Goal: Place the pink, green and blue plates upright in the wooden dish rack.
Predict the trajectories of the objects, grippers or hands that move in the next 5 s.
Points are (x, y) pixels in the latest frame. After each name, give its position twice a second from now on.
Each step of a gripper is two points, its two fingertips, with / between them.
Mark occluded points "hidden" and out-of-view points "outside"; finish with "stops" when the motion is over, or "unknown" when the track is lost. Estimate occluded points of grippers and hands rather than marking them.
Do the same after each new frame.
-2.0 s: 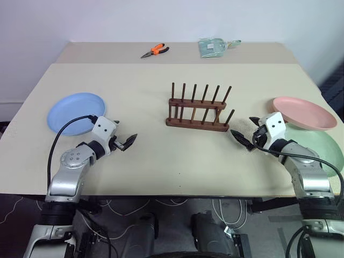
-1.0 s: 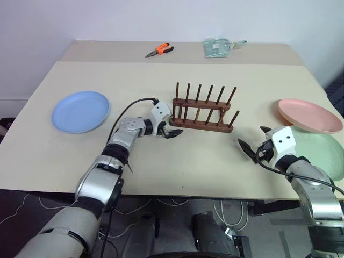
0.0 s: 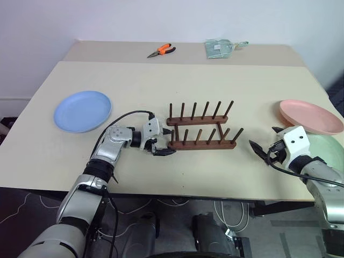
wooden dish rack: (201, 130) (202, 130) (198, 112) (200, 111) (199, 111) (199, 111) (198, 110) (204, 111) (204, 111) (205, 111) (201, 110)
pink plate: (312, 117) (312, 118) (305, 118) (310, 118) (309, 117) (309, 116) (314, 62) (249, 61) (241, 85) (239, 94) (234, 93)
green plate: (316, 154) (316, 155) (310, 153) (314, 154) (314, 154) (313, 153) (312, 152) (318, 157) (318, 158) (322, 144) (325, 102)
left gripper: (173, 132)/(176, 151) (175, 151)/(176, 156) (174, 128)/(175, 130) (170, 126)/(171, 128) (186, 134)/(187, 135) (193, 139)/(194, 141) (181, 117)/(182, 119) (179, 120)/(180, 123) (180, 123)/(181, 125) (182, 124)/(183, 126) (183, 122)/(184, 124)
right gripper: (249, 140)/(271, 127) (226, 150)/(232, 147) (221, 132)/(223, 131) (255, 144)/(273, 130) (269, 133)/(293, 120) (308, 123)/(311, 120) (297, 88)/(300, 85) (243, 76)/(248, 74) (240, 99)/(249, 95) (257, 111)/(268, 103) (283, 101)/(289, 96)

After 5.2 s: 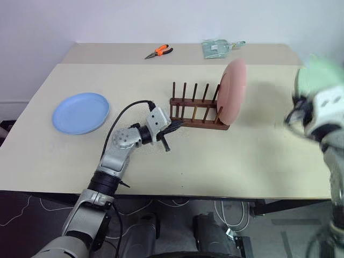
green plate: (326, 86) (286, 47) (212, 74) (206, 90) (208, 90) (209, 91) (208, 90) (207, 90) (205, 89) (202, 89) (201, 88)
blue plate: (81, 113) (84, 111) (81, 112) (81, 112) (82, 111) (87, 107) (110, 87) (140, 63) (149, 62) (156, 54) (166, 66)
left gripper: (183, 121)/(184, 123) (177, 115)/(178, 117) (175, 117)/(176, 118) (158, 103)/(166, 110) (100, 111)/(106, 118) (69, 119)/(71, 123) (84, 95)/(86, 98) (109, 67)/(112, 69) (71, 65)/(82, 62) (48, 78)/(69, 74) (121, 110)/(139, 120)
right gripper: (293, 96)/(297, 94) (266, 48)/(272, 46) (212, 61)/(216, 60) (207, 54)/(227, 44) (180, 80)/(204, 54) (163, 107)/(180, 76) (155, 112)/(166, 81) (145, 113)/(146, 93) (143, 102)/(144, 98) (149, 78)/(152, 76) (162, 60)/(167, 61)

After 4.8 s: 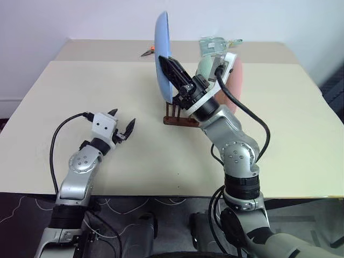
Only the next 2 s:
blue plate: (163, 58) (171, 79) (172, 87) (174, 89) (177, 88)
left gripper: (117, 109)/(135, 118) (126, 111)/(144, 122) (128, 114)/(145, 125) (125, 115)/(142, 126) (106, 116)/(124, 125)
right gripper: (159, 56)/(164, 56) (168, 67)/(172, 67) (162, 60)/(178, 60) (191, 55)/(211, 45) (274, 69)/(309, 57)

